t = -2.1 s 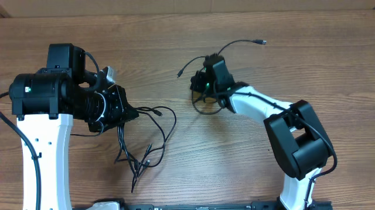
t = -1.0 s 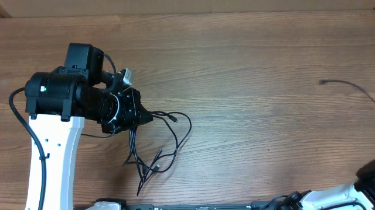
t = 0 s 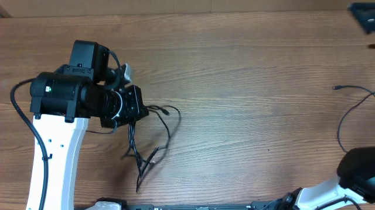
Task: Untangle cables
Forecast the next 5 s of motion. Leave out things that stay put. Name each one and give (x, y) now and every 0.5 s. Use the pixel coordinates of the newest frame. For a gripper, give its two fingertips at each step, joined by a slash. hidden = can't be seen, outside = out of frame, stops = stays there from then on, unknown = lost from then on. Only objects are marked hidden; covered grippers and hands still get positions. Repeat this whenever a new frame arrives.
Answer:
thick black USB cable: (146, 137) (144, 123) (141, 108) (136, 100) (129, 98) (124, 96) (130, 106) (153, 110) (183, 82) (193, 79) (198, 84)
black cable with silver plugs: (154, 141) (148, 127) (143, 113) (136, 107) (130, 105) (124, 103) (129, 114) (152, 120) (181, 93) (193, 96) (202, 106)
robot's left gripper: (147, 113)/(147, 113) (140, 93)/(142, 93) (139, 93)/(140, 93) (131, 77)/(132, 76) (119, 75)/(120, 74) (114, 74)/(116, 72) (113, 74)/(116, 72) (110, 85)/(116, 81) (116, 98)/(129, 91) (118, 106)/(132, 99) (122, 109)/(138, 101)
robot's right gripper: (350, 8)/(364, 12) (256, 74)/(267, 52) (205, 127)/(208, 92) (182, 116)/(188, 79) (155, 118)/(165, 92) (136, 135)/(143, 109) (135, 128)/(135, 128) (158, 95)/(158, 95) (186, 56)/(186, 56) (204, 41)/(204, 41) (202, 46)/(202, 46)

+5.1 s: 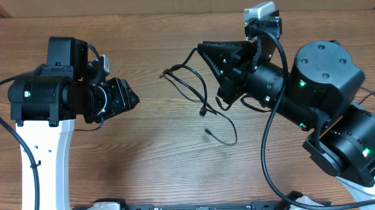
thick black USB cable: (199, 85) (187, 96) (187, 104) (202, 85) (211, 82) (209, 90) (207, 99) (209, 96) (213, 86) (218, 74) (232, 58)
black cable with silver plugs: (204, 108) (189, 116) (190, 132) (197, 110) (212, 105) (207, 110) (201, 115) (201, 110) (205, 99) (210, 93) (219, 101)
robot's left gripper: (122, 106)/(139, 99) (121, 96)/(147, 90) (123, 86)/(147, 84) (127, 87)/(150, 94) (148, 96)/(163, 112) (144, 87)/(159, 101) (141, 80)/(157, 94) (147, 63)/(161, 74) (152, 59)/(171, 79) (150, 37)/(171, 59) (155, 41)/(174, 65)
robot's right gripper: (202, 48)/(202, 48) (189, 60)/(189, 60) (187, 65)/(187, 65) (209, 45)/(209, 45) (213, 45)/(213, 45) (207, 56)/(207, 56) (206, 58)/(206, 58) (204, 84)/(204, 84) (217, 65)/(217, 65) (216, 33)/(216, 33) (247, 10)/(247, 10)

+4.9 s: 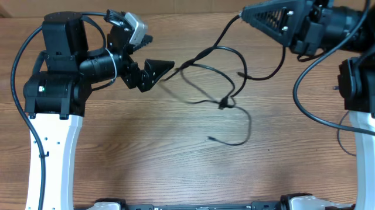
thick black USB cable: (229, 58) (245, 57) (249, 57) (252, 57) (246, 59) (199, 67) (152, 75) (127, 79) (125, 77) (128, 77) (130, 79)
black cable with silver plugs: (216, 104) (232, 90) (232, 93) (232, 95) (229, 97) (214, 101) (199, 105) (183, 112) (176, 117) stops
robot's left gripper: (153, 40)/(173, 63) (161, 44)/(178, 70) (175, 52)/(190, 80) (180, 58)/(192, 79) (189, 67)/(189, 67) (145, 60)/(145, 60) (108, 59)/(108, 59) (109, 57)/(109, 57) (101, 33)/(101, 33) (98, 26)/(98, 26) (101, 28)/(102, 28)
robot's right gripper: (244, 13)/(244, 13) (256, 8)/(256, 8) outside outside (281, 8)/(281, 8) outside outside (341, 5)/outside (274, 30)/(265, 14) (227, 71)/(216, 43) (184, 88)/(192, 60)

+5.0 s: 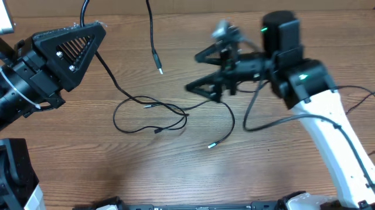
thick black USB cable: (130, 79) (133, 77) (137, 76) (174, 75) (256, 75) (339, 76) (363, 115) (357, 127) stops
robot's left gripper: (101, 28)/(102, 28) (103, 23)/(104, 23) (119, 24)/(119, 24) (120, 21)/(120, 20) (134, 40)/(135, 39) (139, 52)/(141, 52) (140, 54)/(143, 55) (136, 69)/(144, 71) (125, 104)/(137, 105) (118, 111)/(143, 112) (116, 116)/(136, 116)
robot's right gripper: (184, 88)/(192, 60) (156, 110)/(163, 74) (151, 106)/(153, 85) (152, 91)/(152, 91) (222, 19)/(222, 19) outside outside (352, 11)/outside (248, 67)/(271, 65) (206, 96)/(231, 92) (175, 110)/(201, 107)

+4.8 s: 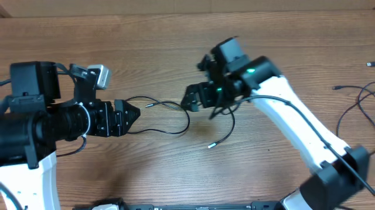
robot's left gripper: (115, 111)/(139, 112) (99, 127)/(121, 121) (102, 130)/(124, 121) (104, 130)/(125, 121) stops
robot's right gripper: (182, 107)/(207, 102) (176, 104)/(203, 107) (165, 109)/(191, 118) (161, 121)/(186, 137) (158, 127)/(169, 137) (163, 131)/(163, 131) (151, 111)/(171, 130) (162, 115)/(162, 115) (162, 89)/(178, 106) (146, 97)/(165, 116) (152, 91)/(174, 107)

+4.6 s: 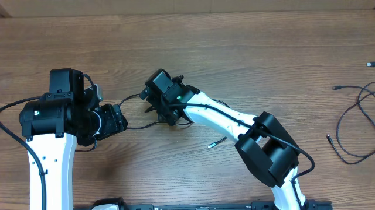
black cable with silver plugs: (178, 114) (178, 114) (178, 114) (178, 114) (181, 113) (185, 112) (200, 106) (270, 89) (340, 106) stops
robot's left gripper: (106, 132)/(127, 123) (106, 132)/(127, 123) (107, 132)/(127, 123) (107, 132)/(128, 122) (107, 132)/(128, 123) (107, 133)/(128, 123) (107, 131)/(128, 122) (107, 125)/(127, 114) (110, 118)/(129, 106) (120, 117)/(137, 107) (124, 121)/(134, 117)
robot's right gripper: (145, 95)/(164, 113) (156, 94)/(178, 111) (161, 104)/(176, 129) (161, 110)/(171, 131) (166, 118)/(171, 127) (174, 117)/(174, 117) (210, 92)/(210, 92) (310, 52)/(310, 52) outside outside (341, 2)/outside

